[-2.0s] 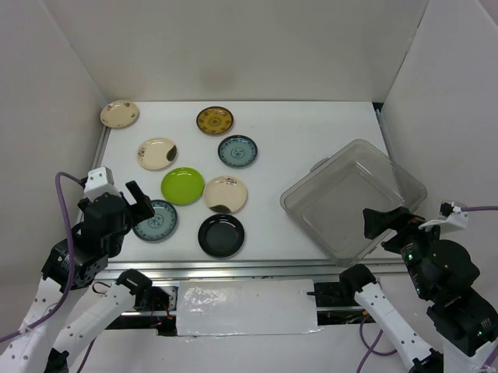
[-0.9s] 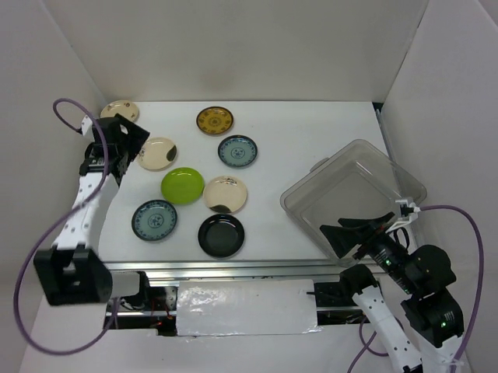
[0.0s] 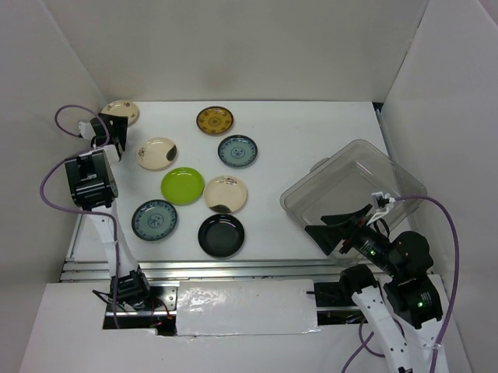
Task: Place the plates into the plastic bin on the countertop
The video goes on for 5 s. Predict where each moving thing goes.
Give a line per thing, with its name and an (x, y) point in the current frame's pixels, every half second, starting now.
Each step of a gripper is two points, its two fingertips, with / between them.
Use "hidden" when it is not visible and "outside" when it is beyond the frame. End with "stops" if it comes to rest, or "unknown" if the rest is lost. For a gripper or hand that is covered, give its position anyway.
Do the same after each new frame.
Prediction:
cream floral plate: (120, 114) (120, 114) (120, 112) (122, 111) (136, 83) (258, 103) (304, 144) (345, 182) (336, 189) (344, 195) (340, 195)
robot's left gripper: (124, 138)/(126, 117) (125, 130)/(126, 111) (123, 128)/(123, 119) (123, 128)/(123, 126) (125, 118)/(125, 116) (249, 118)/(251, 117) (323, 156)/(325, 156) (325, 179)/(327, 179) (321, 176)/(343, 181) (177, 173)/(202, 161) (186, 226)/(208, 217)
robot's right gripper: (306, 222)/(321, 214) (301, 217)/(318, 213) (299, 215)/(316, 214) (301, 213)/(318, 212) (310, 206)/(329, 206) (367, 191)/(391, 197) (389, 207)/(413, 214) (388, 212)/(412, 218) (386, 213)/(409, 219) (337, 209)/(360, 208) (323, 217)/(343, 208)

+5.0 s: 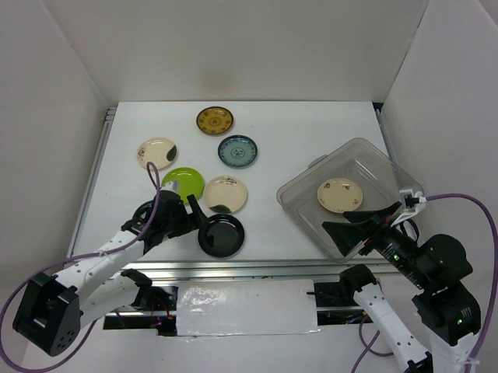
black plate: (221, 235) (222, 235) (225, 227) (297, 181) (332, 179) (340, 189) (342, 195) stops
cream plate with dark patch: (226, 194) (226, 194) (226, 193) (226, 193) (226, 193) (226, 193) (226, 193) (226, 193) (230, 191) (240, 198) (276, 167)
robot's left gripper: (187, 228)/(208, 219) (198, 233)/(205, 230) (202, 227)/(202, 227) (272, 168)/(272, 168) (318, 167)/(318, 167) (320, 170)/(333, 172) (256, 161)/(283, 157) (187, 207)/(204, 192) (209, 203)/(216, 196) (218, 205)/(219, 204) (268, 160)/(270, 160)
robot's right gripper: (323, 217)/(342, 209) (320, 219)/(339, 209) (325, 216)/(345, 207) (359, 199)/(382, 200) (376, 203)/(398, 206) (373, 206)/(394, 209) (359, 204)/(380, 206) (328, 210)/(347, 204) (327, 210)/(346, 204) (329, 210)/(348, 204) (348, 201)/(367, 201)

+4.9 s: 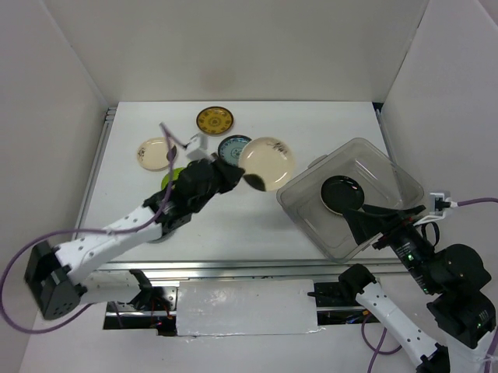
cream plate with dark patch: (267, 164) (314, 180) (341, 192) stops
blue patterned plate: (154, 220) (154, 220) (154, 220) (154, 220) (154, 220) (155, 219) (155, 217) (153, 213) (132, 193) (189, 160) (307, 168)
robot's left gripper: (243, 170)/(244, 170) (325, 168)/(326, 168) (317, 179)/(337, 179) (219, 161)/(243, 151) (135, 233)/(147, 208) (145, 242)/(152, 220) (144, 238)/(146, 229) (144, 235)/(144, 232) (124, 219)/(125, 217) (161, 179)/(162, 178) (287, 158)/(289, 157)
robot's right gripper: (343, 203)/(362, 201) (375, 201)/(393, 204) (374, 204)/(393, 207) (348, 208)/(368, 207) (298, 214)/(316, 205) (301, 217)/(319, 206) (302, 217)/(319, 206) (303, 216)/(320, 206) (305, 215)/(322, 204) (331, 197)/(351, 195) (366, 197)/(383, 199)

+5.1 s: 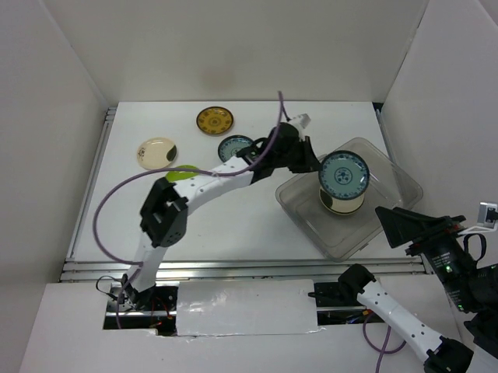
blue patterned plate: (344, 175) (345, 185) (342, 194) stops
green plate: (184, 183) (184, 183) (184, 183) (184, 183) (184, 183) (182, 182) (180, 181) (186, 175) (239, 151) (340, 178) (341, 193)
robot's left gripper: (319, 166)/(321, 166) (321, 173)/(328, 173) (274, 160)/(302, 157) (123, 201)/(147, 183) (135, 215)/(161, 202) (134, 214)/(160, 202) (129, 210)/(155, 198) (124, 209)/(151, 196) (140, 206)/(166, 194) (180, 193)/(204, 185) (196, 176)/(216, 166)
robot's right gripper: (376, 201)/(393, 203) (375, 209)/(392, 211) (339, 202)/(358, 201) (225, 183)/(246, 191) (189, 180)/(204, 190) (193, 182)/(201, 188) (195, 184)/(199, 187) (202, 189)/(202, 189) (277, 143)/(277, 143) (352, 194)/(352, 194) (349, 183)/(360, 205)

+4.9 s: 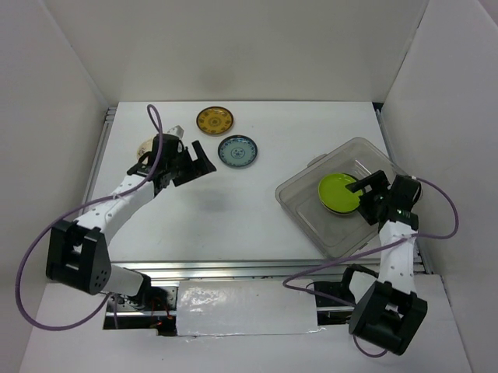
blue patterned plate: (237, 152) (237, 152) (237, 153) (237, 155) (255, 188) (281, 181) (341, 187) (343, 193) stops
cream plate with dark patch: (157, 154) (157, 154) (157, 154) (157, 154) (157, 154) (157, 154) (157, 154) (157, 154) (157, 154) (158, 152) (171, 153)
robot's left gripper: (193, 177)/(215, 168) (214, 167)/(230, 156) (224, 159)/(229, 155) (214, 164)/(214, 164) (229, 188)/(229, 188) (198, 186)/(219, 175) (149, 193)/(169, 175) (141, 205)/(159, 185) (142, 202)/(152, 180) (147, 171)/(150, 153) (150, 165)/(150, 165)
robot's right gripper: (349, 185)/(359, 207) (322, 173)/(334, 188) (318, 173)/(331, 184) (305, 176)/(318, 186) (267, 179)/(278, 183) (309, 176)/(309, 176) (351, 190)/(356, 200) (356, 161)/(371, 182) (296, 185)/(310, 194) (275, 221)/(282, 214) (272, 217)/(282, 210)

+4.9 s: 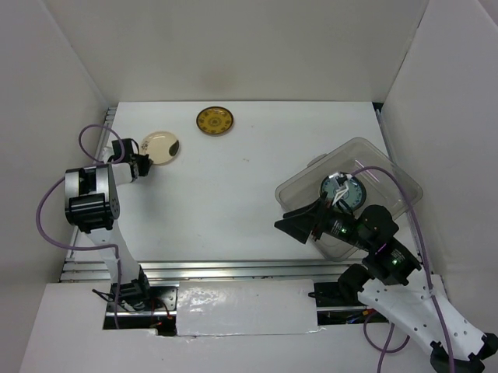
cream plate with dark patch: (160, 148) (206, 169) (240, 180) (296, 172) (331, 187) (343, 194) stops
yellow patterned plate: (215, 120) (215, 120) (215, 120) (215, 120) (215, 120) (215, 121) (216, 123) (231, 140) (251, 183) (309, 178) (343, 190)
robot's left gripper: (150, 163)/(150, 163) (189, 172)/(189, 172) (216, 196)/(216, 196) (187, 175)/(203, 161) (184, 152)/(199, 137) (190, 146)/(203, 130) (199, 131)/(205, 122) (200, 152)/(200, 152) (228, 182)/(228, 182) (201, 194)/(222, 188) (168, 206)/(193, 200)
robot's right gripper: (274, 220)/(282, 213) (248, 194)/(266, 193) (253, 185)/(260, 185) (325, 177)/(325, 177) (356, 186)/(362, 200) (349, 184)/(360, 206) (329, 186)/(342, 204) (297, 184)/(313, 194) (262, 183)/(276, 186) (296, 183)/(296, 183) (354, 190)/(358, 198)

